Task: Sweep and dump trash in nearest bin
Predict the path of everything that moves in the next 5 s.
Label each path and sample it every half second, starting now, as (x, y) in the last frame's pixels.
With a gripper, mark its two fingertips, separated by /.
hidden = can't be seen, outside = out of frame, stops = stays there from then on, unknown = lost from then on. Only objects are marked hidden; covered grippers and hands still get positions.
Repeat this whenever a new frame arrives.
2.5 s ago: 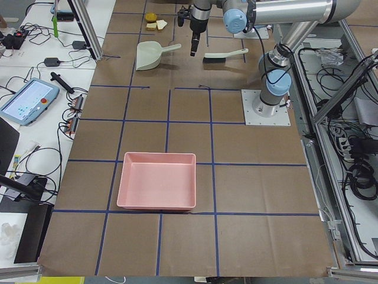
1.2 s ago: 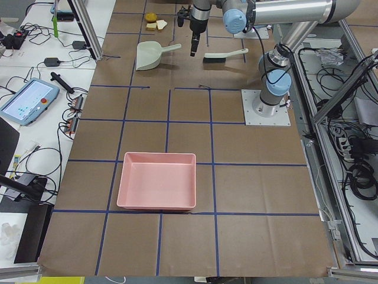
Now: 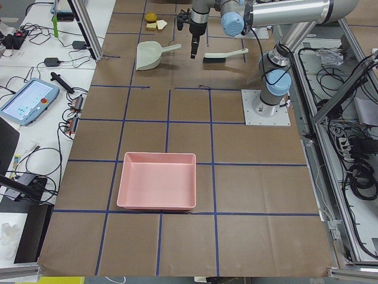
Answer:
robot's left gripper: (193, 58)/(194, 47) (196, 59)/(196, 48) (204, 53)/(203, 42) (214, 47)/(214, 36) (224, 48)/(222, 39) (229, 52)/(226, 43) (231, 56)/(228, 47) (228, 54)/(225, 44) (231, 55)/(230, 45) (234, 57)/(232, 48) (236, 59)/(234, 50)

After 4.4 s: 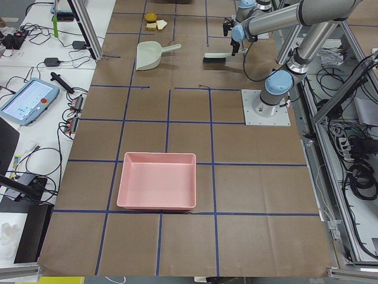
white hand brush with black bristles: (223, 56) (223, 56) (223, 56) (223, 56) (223, 57) (222, 55) (219, 51) (216, 47) (211, 49) (206, 53) (201, 56)
robot's left gripper: (233, 56)/(232, 47) (235, 59)/(233, 50) (237, 59)/(235, 50) (238, 59)/(236, 51) (237, 59)/(236, 53) (237, 57)/(236, 54) (236, 53)/(236, 50) (232, 48)/(231, 45) (225, 44)/(224, 41) (220, 49)/(219, 46) (218, 57)/(218, 54)

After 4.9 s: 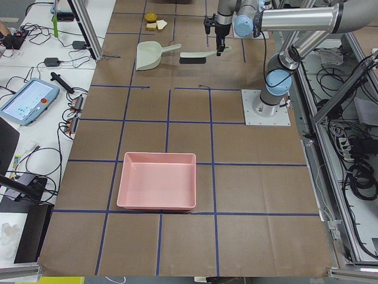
white hand brush with black bristles: (201, 56) (202, 62) (202, 66) stops
robot's left gripper: (218, 56)/(218, 53) (219, 63)/(218, 60) (220, 64)/(219, 61) (220, 64)/(219, 61) (220, 64)/(219, 61) (220, 66)/(219, 63) stops
robot's right gripper: outside outside outside (174, 6)/outside (169, 26)/(169, 18) (172, 44)/(172, 35) (171, 51)/(172, 42) (170, 54)/(170, 45) (168, 54)/(169, 46) (168, 53)/(168, 48) (167, 50)/(167, 47)

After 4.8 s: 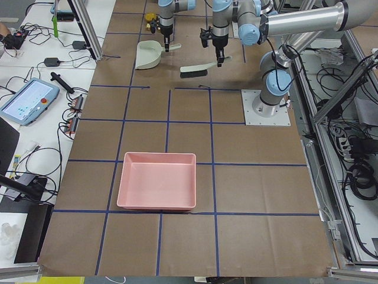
white hand brush with black bristles: (201, 69) (201, 69) (201, 69) (201, 69) (201, 69) (201, 69) (201, 69) (200, 68) (200, 64) (196, 56) (188, 45)
pale green dustpan: (151, 53) (149, 44) (147, 35) (148, 21) (154, 13) (160, 6) (164, 0) (163, 0) (164, 4) stops
robot's left gripper: (219, 67)/(219, 64) (219, 67)/(219, 64) (219, 67)/(219, 64) (219, 67)/(219, 64) (219, 67)/(219, 64) (219, 67)/(218, 64) (219, 67)/(218, 64) (218, 66)/(217, 63) (217, 64)/(216, 60) (214, 59)/(214, 56) (204, 43)/(204, 40)
robot's right gripper: (168, 52)/(168, 49) (164, 43)/(164, 40) (164, 32)/(164, 28) (165, 15)/(164, 12) outside outside outside outside outside outside outside

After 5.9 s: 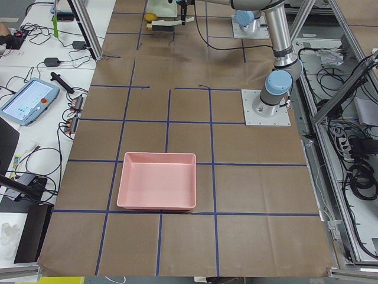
white hand brush with black bristles: (169, 24) (161, 26) (161, 26) (163, 25) (163, 27) (163, 26) (164, 23) (168, 13) (171, 8) (173, 5) (175, 2)
round yellow-orange food piece: (151, 17) (151, 17) (151, 17) (151, 17) (151, 17) (151, 17) (151, 16) (152, 9) (154, 6) stops
yellow sponge piece: (151, 27) hidden hidden hidden (151, 27) hidden hidden (153, 12) stops
pale bread piece: (161, 24) (161, 24) (161, 24) (161, 24) (161, 24) (161, 23) (162, 22) (163, 17) stops
robot's left gripper: (184, 26)/(184, 24) (175, 29)/(175, 27) (178, 26)/(178, 24) (176, 26)/(176, 24) (177, 28)/(178, 26) (177, 28)/(178, 26) (178, 25)/(178, 23) (182, 17)/(182, 15) (185, 11)/(185, 8) (187, 7)/(187, 4) (191, 2)/outside

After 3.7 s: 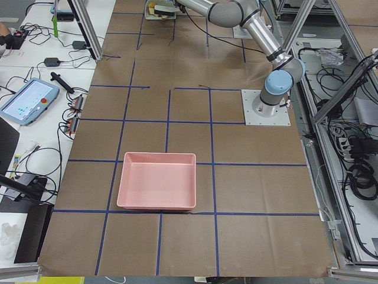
white hand brush with black bristles: (169, 9) (171, 7) (173, 4) (175, 1) (172, 2) (170, 5) (182, 16) (195, 29) (206, 45) (211, 50) (213, 53)
yellow sponge piece: (153, 12) (153, 12) (154, 13) (154, 14) (154, 14) (154, 14) (154, 14) (154, 15) (154, 13) (155, 8) (156, 3)
pale bread piece: (164, 15) (165, 15) (165, 15) (166, 15) (166, 15) (166, 15) (166, 16) (166, 16) (166, 14) (167, 9) (168, 3)
robot's left gripper: (184, 14)/(184, 11) (186, 10)/(186, 7) (189, 4)/(189, 1) (192, 2)/outside (192, 3)/outside (186, 6)/(186, 3) (193, 11)/(193, 8) (213, 29)/(213, 26) (224, 45)/(224, 42) (228, 52)/(227, 49) (229, 54)/(229, 51)

